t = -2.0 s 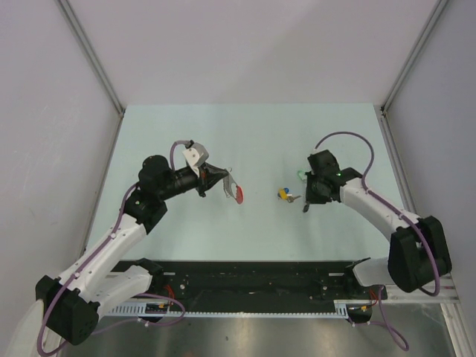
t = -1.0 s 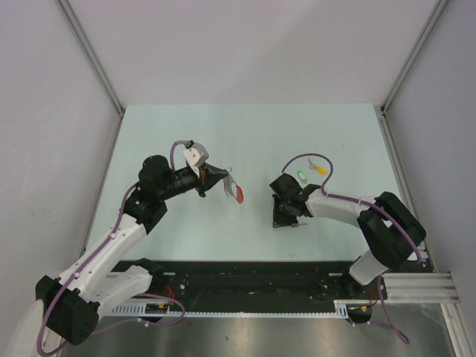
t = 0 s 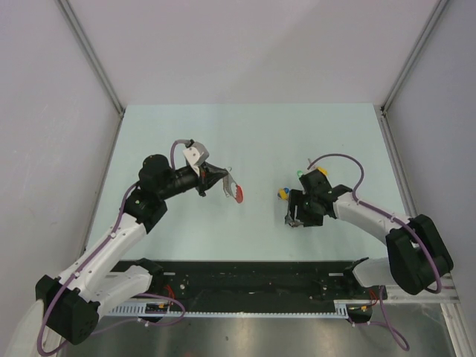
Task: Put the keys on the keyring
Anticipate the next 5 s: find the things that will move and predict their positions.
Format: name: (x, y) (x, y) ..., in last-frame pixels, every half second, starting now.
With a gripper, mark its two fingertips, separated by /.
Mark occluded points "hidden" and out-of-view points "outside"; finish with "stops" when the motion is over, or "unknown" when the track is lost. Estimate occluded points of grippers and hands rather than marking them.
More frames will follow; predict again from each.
metal keyring holder with red handle: (234, 189) (233, 189) (233, 189) (233, 189) (234, 189) (233, 189) (233, 189) (233, 189) (232, 188) (220, 185) (202, 187)
key with black tag: (292, 222) (278, 215) (272, 211) (273, 211) (262, 214) (264, 212) (266, 212) (267, 214) stops
robot's left gripper: (227, 172)/(227, 172) (227, 172)/(227, 172) (227, 172)/(227, 172) (227, 172)/(227, 172) (227, 172)/(227, 172) (227, 172)/(227, 172) (227, 172)/(227, 172) (227, 172)/(227, 172) (227, 172)/(227, 172) (210, 169)/(210, 169) (193, 171)/(193, 171)
robot's right gripper: (286, 222)/(303, 224) (264, 216)/(279, 218) (264, 202)/(280, 201) (266, 211)/(281, 208) (249, 225)/(263, 220) (254, 207)/(268, 203) (253, 204)/(265, 200) (258, 210)/(270, 207) (260, 207)/(268, 200) (259, 212)/(264, 207) (261, 213)/(263, 210)

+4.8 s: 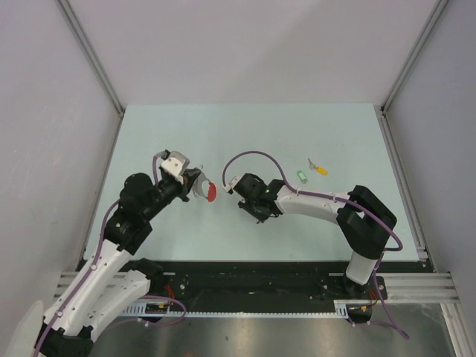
metal keyring holder with red handle: (205, 187) (199, 186) (198, 185) (202, 184) (202, 186) (220, 184) (234, 189) (242, 195) (242, 199) stops
key with black tag: (268, 216) (268, 216) (268, 216) (268, 216) hidden (269, 168) (263, 172) (254, 182) (251, 187) (250, 191) (248, 193)
robot's left gripper: (199, 170)/(199, 170) (190, 171)/(190, 171) (189, 170)/(189, 170) (190, 171)/(190, 171) (197, 172)/(197, 172) (216, 168)/(216, 168) (235, 170)/(235, 170) (240, 180)/(240, 180) (239, 183)/(239, 183) (238, 187)/(238, 187) (239, 188)/(239, 188)
robot's right gripper: (261, 215)/(265, 210) (262, 214)/(264, 210) (264, 214)/(266, 211) (266, 212)/(266, 212) (268, 197)/(268, 197) (271, 167)/(271, 167) (266, 165)/(266, 165) (256, 176)/(256, 176) (252, 180)/(252, 180) (251, 186)/(251, 186) (250, 187)/(250, 187)

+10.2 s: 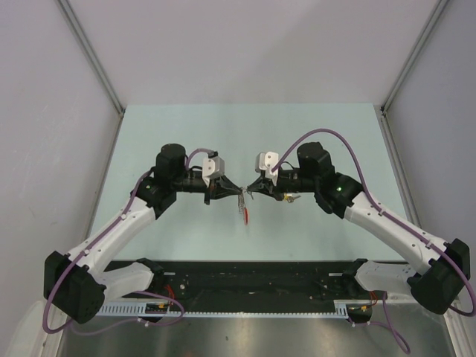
key with black tag: (250, 193) (248, 191) (247, 191) (247, 191) (247, 191) (248, 192) (249, 195) (251, 196) (249, 193) (245, 196) (240, 197)
robot's left gripper: (242, 192)/(242, 192) (244, 184)/(244, 184) (244, 182)/(244, 182) (244, 180)/(244, 180) (244, 181)/(244, 181) (240, 179)/(242, 188) (242, 183)/(244, 189) (246, 191)/(246, 191) (244, 184)/(244, 184) (240, 185)/(240, 185) (233, 180)/(238, 184)

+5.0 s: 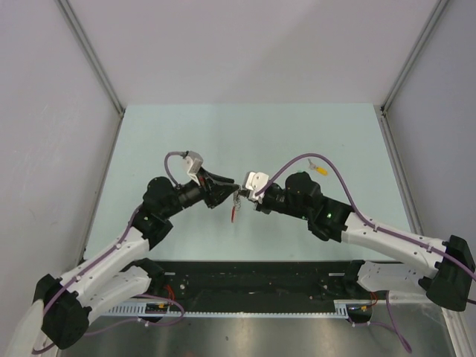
metal keyring holder with red handle: (236, 205) (240, 218) (244, 220) (237, 222) (239, 222) (242, 222) (245, 222) (243, 223) stops
key with black tag: (240, 196) (245, 208) (247, 213) stops
robot's left gripper: (234, 180)/(238, 184) (232, 169)/(238, 183) (238, 190)/(241, 199) (241, 195)/(243, 202) (240, 199)/(241, 202) (238, 202)/(239, 205) (239, 203)/(240, 205) (240, 205)/(241, 207) (240, 207)/(241, 208) stops
robot's right gripper: (240, 193)/(240, 193) (242, 201)/(242, 201) (243, 205)/(243, 205) stops

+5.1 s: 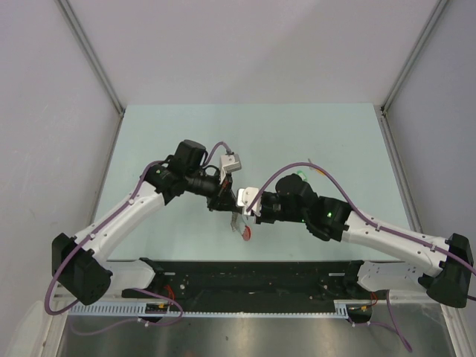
metal keyring holder with red handle: (240, 225) (243, 220) (242, 214) (239, 214) (236, 211) (230, 206) (225, 201) (212, 182) (202, 159) (204, 161) (205, 164)
key with black tag: (248, 215) (247, 213) (244, 209) (241, 207) (238, 206) (231, 207) (223, 208) (209, 192) hidden hidden (205, 174)
robot's left gripper: (241, 210)/(241, 210) (239, 203)/(239, 203) (235, 195)/(235, 195) (235, 195)/(235, 195) (231, 192)/(231, 192) (225, 190)/(225, 190) (219, 185)/(219, 185) (205, 171)/(205, 171) (194, 138)/(194, 138) (190, 159)/(202, 159) (160, 149)/(185, 149)
robot's right gripper: (244, 207)/(244, 207) (246, 203)/(246, 203) (242, 200)/(242, 200) (240, 201)/(240, 201) (237, 203)/(238, 198) (237, 203)/(247, 183) (255, 182)/(279, 163) (279, 174)/(306, 162) (298, 175)/(326, 165) (304, 177)/(333, 168) (331, 177)/(364, 174)

